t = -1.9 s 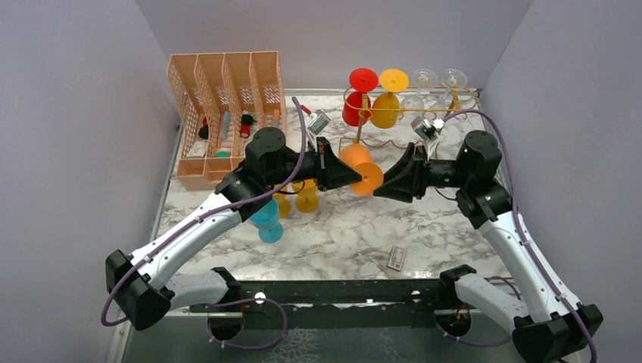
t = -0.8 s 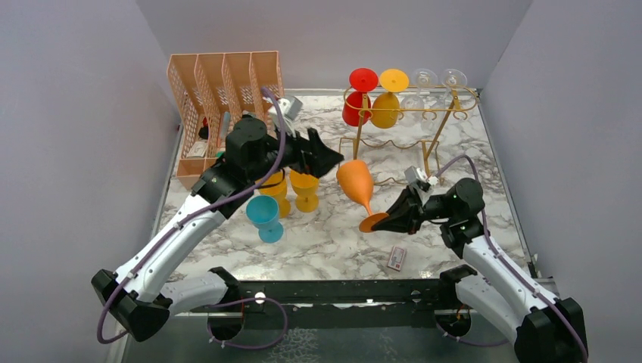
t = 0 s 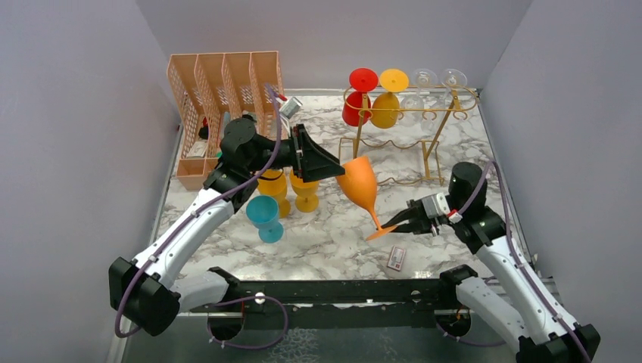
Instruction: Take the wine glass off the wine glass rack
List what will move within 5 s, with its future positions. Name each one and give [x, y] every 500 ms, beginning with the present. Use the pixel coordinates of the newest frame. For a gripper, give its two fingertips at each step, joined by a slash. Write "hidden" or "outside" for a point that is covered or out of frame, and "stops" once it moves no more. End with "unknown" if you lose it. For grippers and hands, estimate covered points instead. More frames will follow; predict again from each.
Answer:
orange wine glass: [362, 192] [360, 203] [362, 204] [359, 207] [352, 209] [335, 210] [321, 221] [307, 216] [302, 213] stops
robot's left gripper: [340, 161]/[345, 169] [350, 170]/[354, 181] [349, 180]/[350, 188] [350, 188]/[350, 188] [348, 194]/[348, 194] [337, 201]/[337, 201] [338, 221]/[338, 221] [314, 210]/[314, 210] [312, 211]/[312, 211] [309, 209]/[316, 214] [306, 196]/[325, 210]
robot's right gripper: [378, 231]/[378, 230] [378, 240]/[378, 239] [380, 241]/[379, 241] [380, 243]/[379, 241] [385, 254]/[375, 227] [387, 251]/[374, 213] [387, 198]/[400, 164] [395, 177]/[415, 150] [392, 173]/[413, 149] stops

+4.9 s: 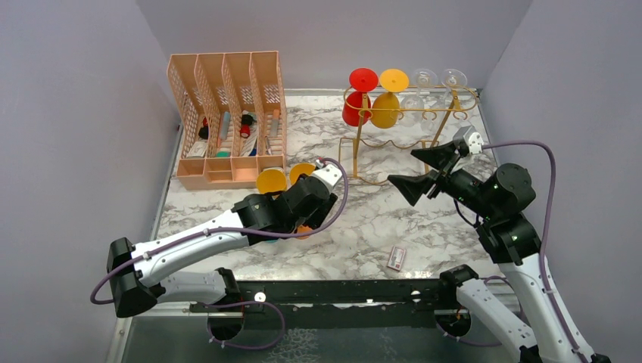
robot's left gripper: [308, 201]/[323, 212] [293, 172]/[324, 187] [259, 152]/[291, 156] [248, 157]/[281, 159] [247, 159]/[279, 160] [243, 160]/[276, 160] [240, 161]/[273, 162] stops
robot's right gripper: [390, 173]/[411, 151] [404, 120]/[432, 108] [392, 87]/[423, 86] [373, 88]/[388, 89] [370, 84]/[380, 89] [370, 83]/[377, 90] [368, 81]/[374, 88] [368, 82]/[372, 87] [370, 84]/[371, 85] [371, 81]/[371, 81] [373, 76]/[373, 77]

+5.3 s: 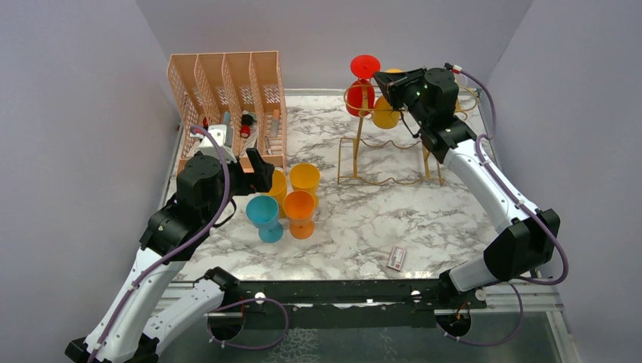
red wine glass: [362, 87] [362, 86] [362, 88] [361, 90] [362, 91] [363, 91] [362, 87] [358, 81] [349, 76] [320, 73] [309, 112]
robot's left gripper: [239, 166]/[272, 165] [240, 166]/[272, 165] [240, 166]/[272, 165] [240, 166]/[272, 165] [241, 166]/[273, 165] [239, 166]/[271, 165] [238, 167]/[270, 167] [238, 168]/[270, 168] [237, 168]/[270, 168] [234, 167]/[266, 165] [219, 158]/[250, 154]
robot's right gripper: [375, 74]/[375, 75] [373, 67]/[373, 67] [370, 61]/[370, 61] [371, 69]/[371, 70] [371, 72]/[371, 73] [372, 77]/[372, 78] [376, 72]/[376, 72] [368, 66]/[368, 66] [360, 60]/[360, 61] [329, 64]/[329, 64] [322, 110]/[322, 110]

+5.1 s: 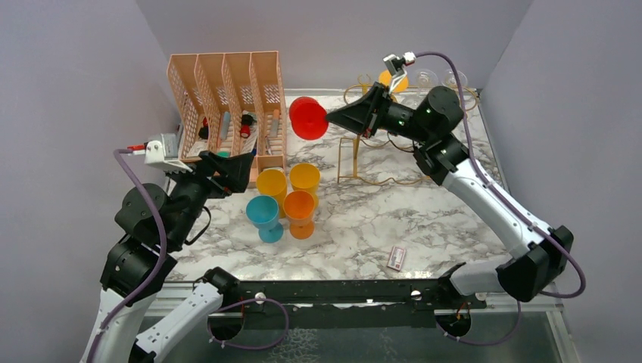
red wine glass: [308, 118] [328, 164] [338, 181] [342, 183] [345, 188] [347, 186] [351, 195] [350, 205] stops
robot's left gripper: [223, 156]/[253, 153] [278, 145]/[301, 151] [311, 160]/[324, 170] [328, 172]/[337, 182] [347, 191]/[347, 191] [353, 195]/[353, 195] [349, 185]/[359, 202] [328, 159]/[348, 172] [339, 182]/[346, 194] [342, 194]/[343, 195] [342, 196]/[342, 196]
robot's right gripper: [325, 116]/[325, 116] [349, 167]/[349, 167] [357, 183]/[357, 183] [358, 184]/[358, 184] [358, 184]/[358, 184] [358, 203]/[359, 196] [358, 221]/[358, 220] [366, 242]/[366, 241] [367, 247]/[367, 246] [367, 248]/[366, 247] [371, 250]/[370, 231]

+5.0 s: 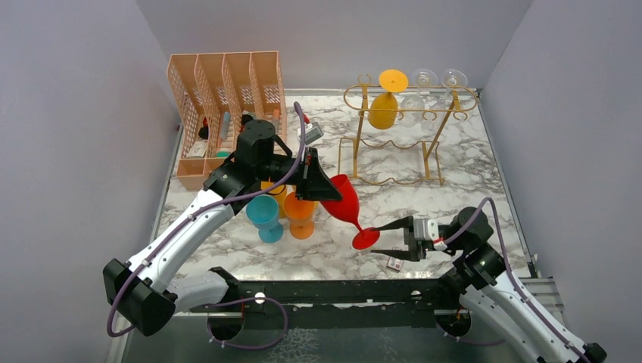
red wine glass: [346, 208] [351, 211] [344, 202] [337, 194] [335, 190] stops
robot's left gripper: [343, 196]/[343, 196] [353, 202]/[353, 202] [354, 198]/[354, 198] [350, 190]/[350, 190] [348, 188]/[350, 189] [344, 182]/[353, 188] [329, 164]/[353, 176] [293, 154]/[322, 160] [269, 158]/[301, 163] [263, 158]/[295, 162] [262, 160]/[294, 164]
robot's right gripper: [371, 250]/[370, 231] [377, 237]/[384, 209] [395, 180]/[418, 179] [400, 188]/[422, 194] [401, 189]/[423, 195] [400, 186]/[423, 190] [390, 164]/[416, 156] [380, 97]/[412, 91] [399, 84]/[416, 90] [402, 86]/[415, 94] [399, 81]/[409, 90]

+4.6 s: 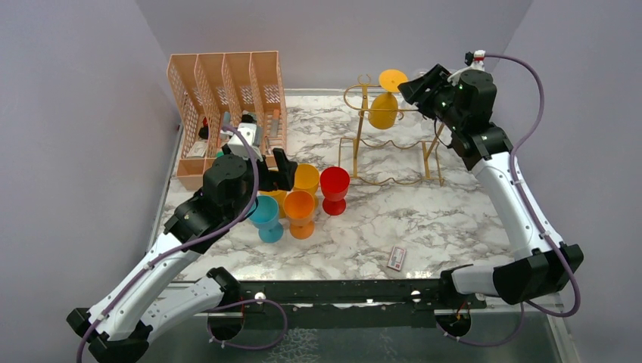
yellow wine glass: [386, 100] [386, 100] [386, 100] [383, 99] [385, 99] [393, 95] [392, 93] [391, 91] [391, 86] [391, 83] [390, 79]
robot's right gripper: [401, 86]/[414, 94] [399, 81]/[409, 89] [399, 78]/[406, 85] [399, 82]/[403, 86] [398, 82]/[400, 85] [398, 81]/[398, 81] [401, 75]/[401, 75] [401, 76]/[401, 76] [405, 70]/[405, 70] [405, 66]/[405, 66] [399, 66]/[400, 66]

